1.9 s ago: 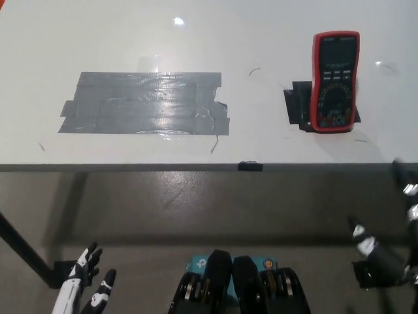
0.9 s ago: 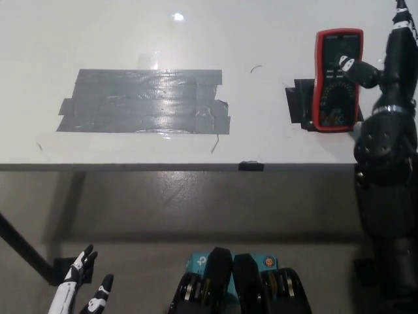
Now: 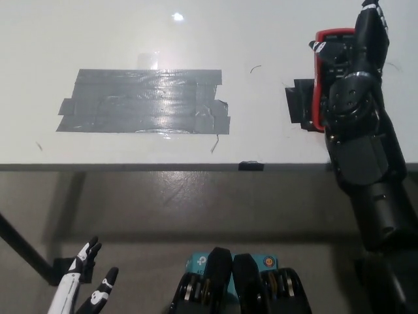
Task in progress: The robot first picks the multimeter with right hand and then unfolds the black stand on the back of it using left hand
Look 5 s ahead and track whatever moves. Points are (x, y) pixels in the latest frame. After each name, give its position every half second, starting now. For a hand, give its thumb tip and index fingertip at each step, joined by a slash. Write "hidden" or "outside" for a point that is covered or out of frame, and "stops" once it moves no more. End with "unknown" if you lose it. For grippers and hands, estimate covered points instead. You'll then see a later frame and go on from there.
red multimeter: (338, 80) (338, 80) (338, 80) (338, 80) (338, 80) (336, 80) (326, 78) (308, 87) (300, 89) (302, 100) (285, 110)
left hand: (116, 268)/(96, 237) (117, 264)/(97, 233) (116, 260)/(99, 228) (117, 255)/(102, 223) (116, 251)/(103, 219) (115, 247)/(103, 214) (114, 241)/(103, 207) (115, 235)/(103, 201) (112, 223)/(105, 184) (114, 169)/(109, 110) (134, 100)/(129, 21)
right hand: (310, 44)/(371, 0) (308, 43)/(358, 0) (312, 43)/(361, 0) (310, 53)/(358, 2) (310, 54)/(356, 6) (312, 51)/(356, 12) (324, 40)/(358, 33) (326, 49)/(351, 62) (331, 59)/(345, 81) (342, 76)/(340, 95) (327, 84)/(318, 101)

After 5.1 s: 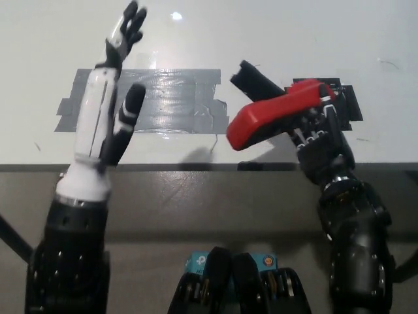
red multimeter: (281, 112) (250, 110) (263, 100) (301, 105) (298, 120) (293, 125) (293, 124) (292, 109) (305, 84) (316, 52) (324, 18)
left hand: (139, 86)/(134, 3) (189, 70)/(192, 0) (218, 127)/(220, 0) (174, 192)/(158, 0) (201, 192)/(178, 0) (261, 193)/(247, 1) (277, 209)/(263, 2) (280, 226)/(267, 26) (291, 252)/(277, 52) (303, 272)/(288, 71) (309, 285)/(293, 90)
right hand: (323, 85)/(312, 101) (297, 77)/(285, 88) (312, 50)/(284, 53) (355, 42)/(302, 26) (350, 50)/(296, 32) (344, 51)/(289, 34) (347, 51)/(291, 33) (345, 39)/(289, 22) (363, 3)/(287, 0) (382, 0)/(300, 0) (402, 0)/(317, 0)

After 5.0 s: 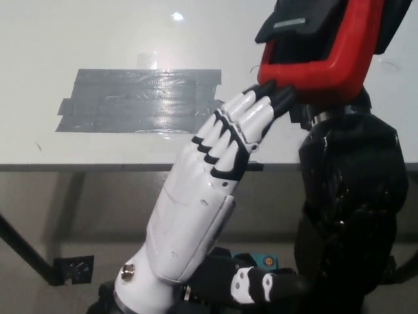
red multimeter: (324, 18) (328, 22) (330, 36) (308, 54) (284, 66) (293, 63) (309, 39) (349, 22) (372, 25) (364, 78) (362, 114)
left hand: (309, 285)/(293, 90) (286, 297)/(272, 95) (263, 312)/(253, 73) (291, 305)/(278, 22) (335, 189)/(310, 5) (356, 200)/(327, 33) (356, 228)/(320, 57) (295, 250)/(255, 62) (215, 271)/(177, 93) (193, 273)/(159, 130) (192, 266)/(159, 139)
right hand: (402, 0)/(317, 0) (405, 0)/(321, 0) (405, 0)/(326, 0) (381, 0)/(307, 0) (344, 0)/(283, 0) (353, 0)/(300, 0) (379, 0)/(319, 0) (407, 0)/(352, 0) (417, 0)/(381, 0) (400, 37)/(385, 47) (382, 69)/(388, 76)

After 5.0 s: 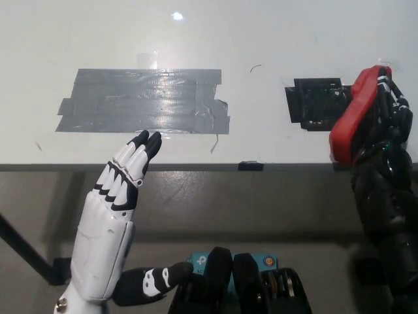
red multimeter: (362, 114) (361, 114) (357, 70) (340, 35) (326, 75) (323, 106) stops
left hand: (192, 266)/(159, 139) (193, 265)/(161, 140) (200, 271)/(170, 146) (209, 281)/(178, 153) (207, 289)/(178, 158) (206, 290)/(178, 159) (208, 283)/(180, 154) (210, 254)/(185, 132) (203, 224)/(182, 122) (179, 218)/(163, 147) (164, 229)/(150, 175)
right hand: (382, 69)/(388, 76) (366, 68)/(387, 73) (345, 24)/(374, 20) (310, 0)/(340, 0) (293, 45)/(316, 18) (287, 88)/(315, 43) (282, 52)/(321, 21) (279, 24)/(334, 0) (284, 78)/(346, 29) (300, 170)/(361, 103) (307, 215)/(362, 148)

